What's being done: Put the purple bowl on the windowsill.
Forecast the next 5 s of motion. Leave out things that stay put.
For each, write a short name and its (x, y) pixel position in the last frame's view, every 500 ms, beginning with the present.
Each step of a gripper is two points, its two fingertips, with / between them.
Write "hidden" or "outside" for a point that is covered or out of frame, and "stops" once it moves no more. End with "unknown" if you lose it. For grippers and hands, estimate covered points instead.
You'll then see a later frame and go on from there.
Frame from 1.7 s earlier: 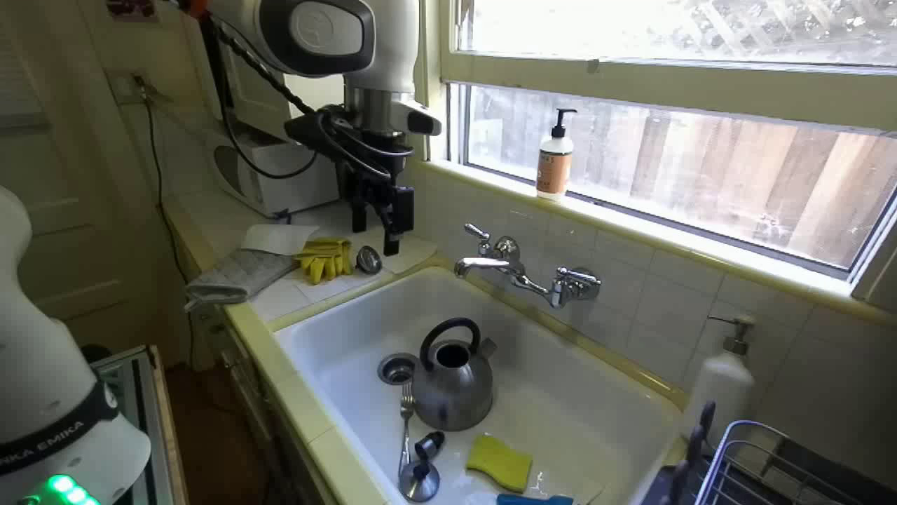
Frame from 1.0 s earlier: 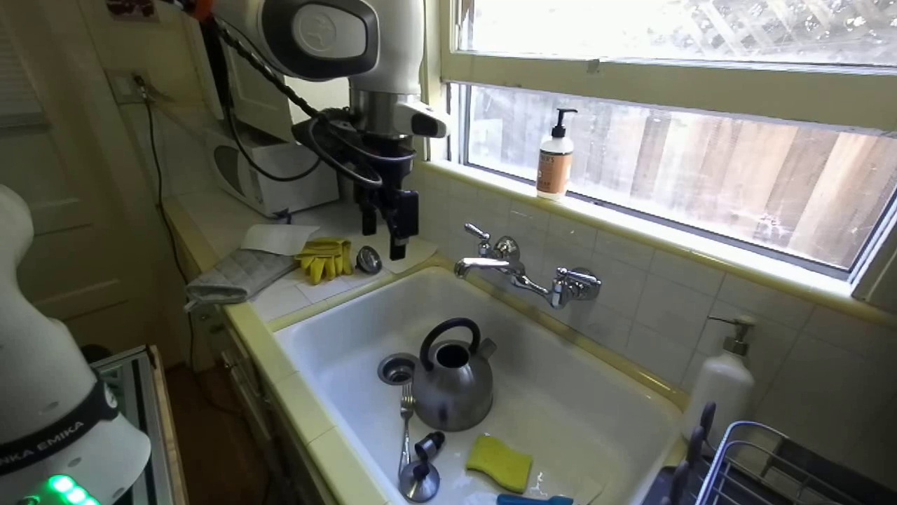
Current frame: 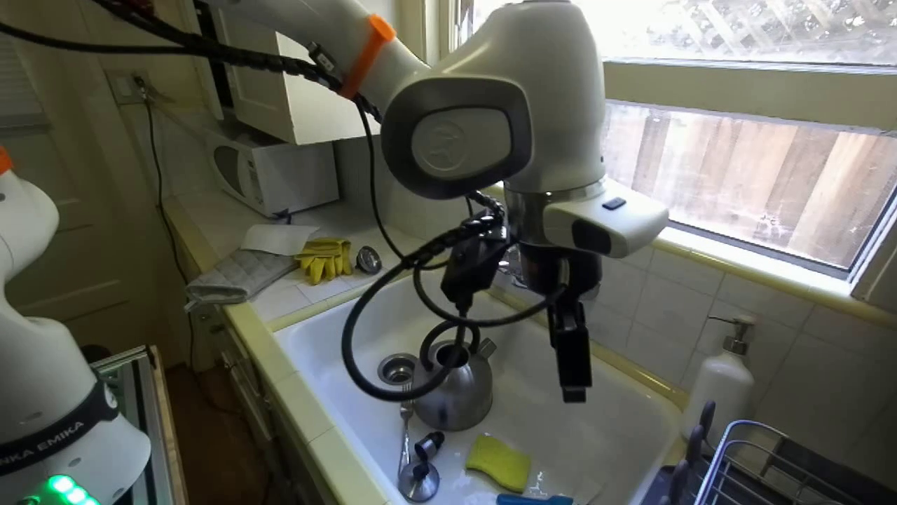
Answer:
gripper: (574, 397)/(562, 342) (591, 417)/(583, 359) (592, 417)/(584, 359) (592, 417)/(584, 359) (592, 417)/(584, 359) (592, 417)/(584, 359) (600, 417)/(595, 359) (680, 458)/(680, 390) outside/(748, 457) outside/(757, 493) outside

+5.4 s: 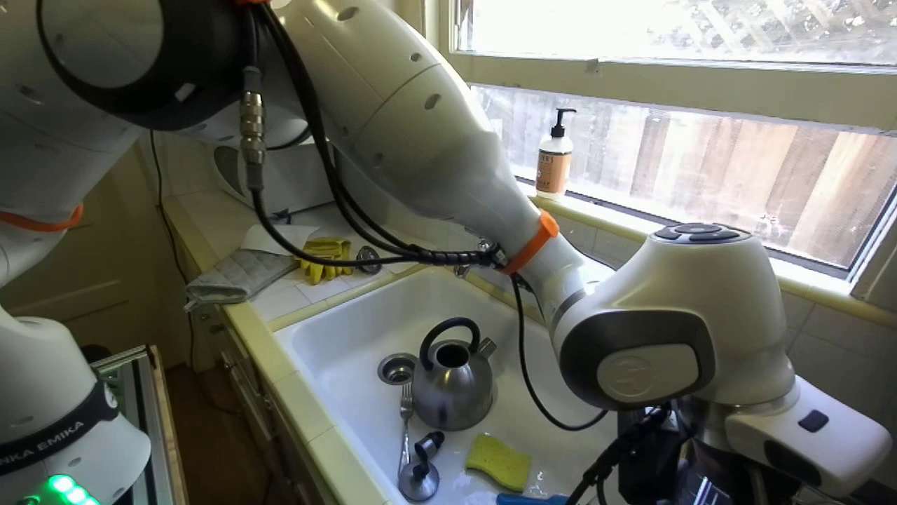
purple bowl: hidden hidden hidden hidden (817, 494) (737, 423) (688, 348) (676, 309) (677, 293) (666, 249) (653, 225)
gripper: outside outside outside outside (798, 457)/(796, 454) (706, 383)/(704, 381) (649, 312)/(648, 311) (635, 282)/(633, 282) (635, 282)/(633, 282) (623, 241)/(620, 241) (623, 214)/(621, 214)

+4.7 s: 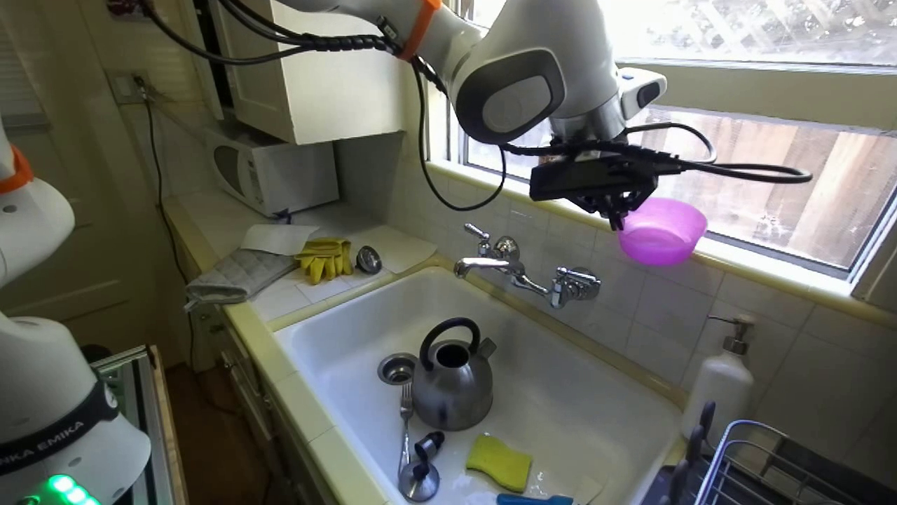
purple bowl: (662, 231) (648, 222) (635, 212) (622, 204) (615, 206) stops
gripper: (620, 228)/(618, 228) (620, 218)/(618, 218) (616, 221)/(614, 222) (593, 213)/(592, 214) (587, 216)/(586, 217) (585, 219)/(584, 220) (586, 219)/(585, 220) (587, 212)/(586, 213) (588, 211)/(587, 212) (598, 201)/(583, 213) (610, 183)/(578, 209)

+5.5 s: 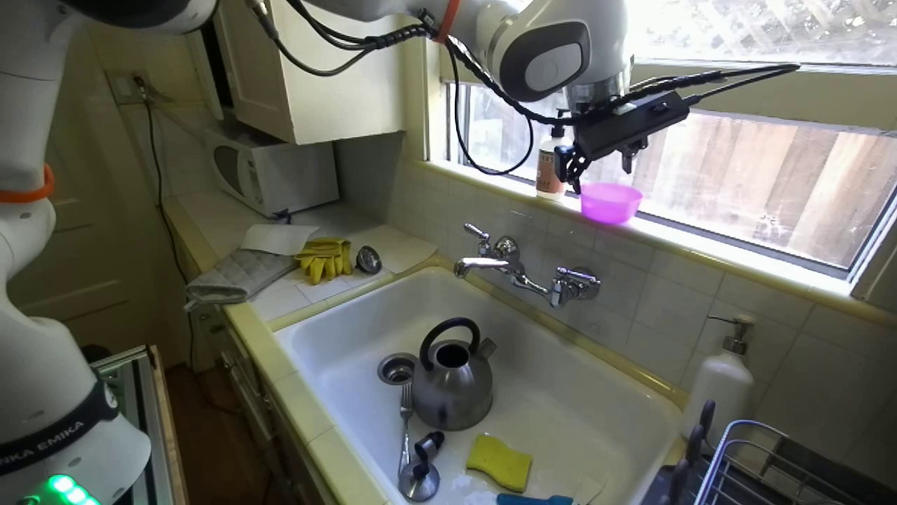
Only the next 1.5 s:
gripper: (626, 173)/(580, 193) (608, 179)/(557, 188) (599, 180)/(546, 184) (602, 189)/(549, 190)

